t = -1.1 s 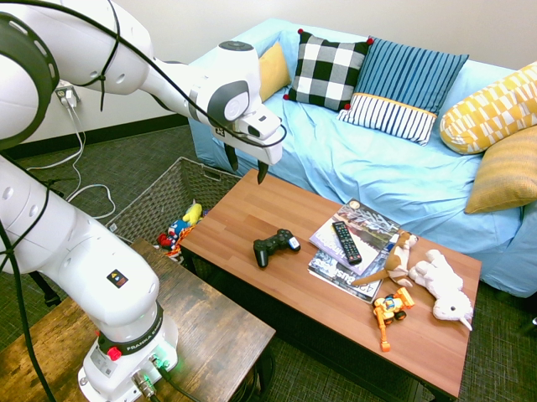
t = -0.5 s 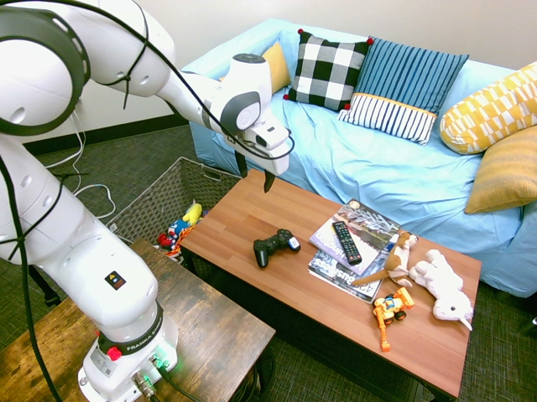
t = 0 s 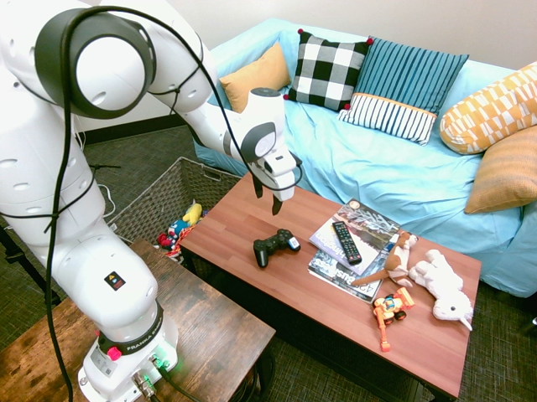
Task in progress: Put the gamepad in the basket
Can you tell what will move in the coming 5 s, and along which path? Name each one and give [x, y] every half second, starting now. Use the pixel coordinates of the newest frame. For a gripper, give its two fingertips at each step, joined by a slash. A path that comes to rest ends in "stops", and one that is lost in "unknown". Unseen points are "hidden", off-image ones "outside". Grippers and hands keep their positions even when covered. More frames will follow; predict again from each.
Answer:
black gamepad: [276, 246] [276, 246] [276, 246] [276, 246] [276, 245] [267, 231] [236, 198] [208, 174] [184, 185] [168, 192] [168, 192]
gripper: [276, 211]/[261, 195] [275, 236]/[264, 219] [280, 251]/[270, 233] [279, 257]/[270, 239] [278, 253]/[271, 238] [279, 240]/[273, 229] [251, 194]/[242, 185] [208, 173]/[198, 167] [175, 180]/[166, 176] [173, 196]/[164, 192] [174, 193]/[166, 189]

